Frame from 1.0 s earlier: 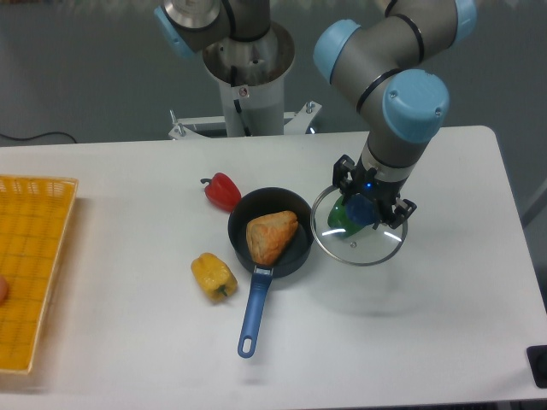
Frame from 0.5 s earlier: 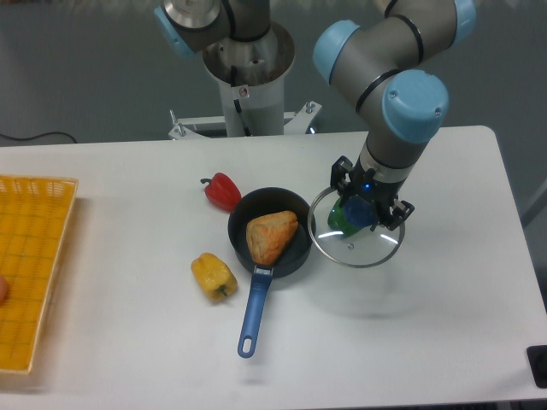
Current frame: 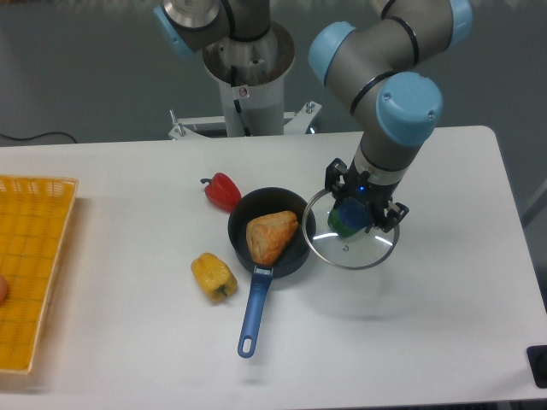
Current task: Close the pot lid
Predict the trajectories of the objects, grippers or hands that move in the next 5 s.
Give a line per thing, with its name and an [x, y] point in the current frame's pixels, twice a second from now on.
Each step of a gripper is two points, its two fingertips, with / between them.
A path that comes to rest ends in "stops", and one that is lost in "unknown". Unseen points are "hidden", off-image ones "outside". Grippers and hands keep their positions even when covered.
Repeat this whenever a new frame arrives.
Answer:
glass lid with blue knob: [350, 228] [331, 230] [315, 229] [297, 228] [278, 228] [272, 224] stops
gripper: [363, 225]/[343, 210] [349, 226]/[330, 212] [320, 227]/[301, 213] [310, 224]/[292, 211] [285, 227]/[268, 213] [279, 221]/[262, 207] stops

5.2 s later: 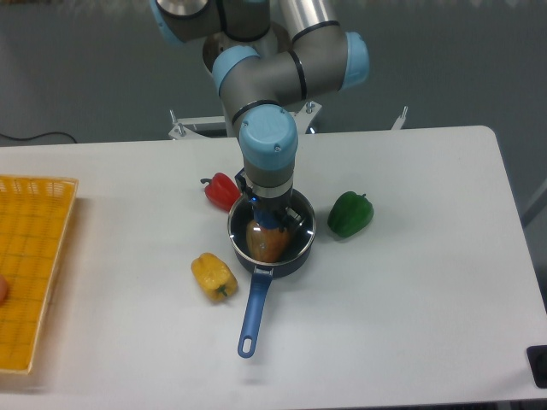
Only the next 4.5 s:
gripper: [280, 225]/[262, 210] [280, 226]/[262, 211] [283, 227]/[263, 210] [283, 227]/[261, 209] [283, 227]/[260, 208] [287, 229]/[257, 204] [301, 236]/[264, 207] [363, 229]/[330, 195] [438, 200]/[408, 164] [454, 158]/[426, 121]

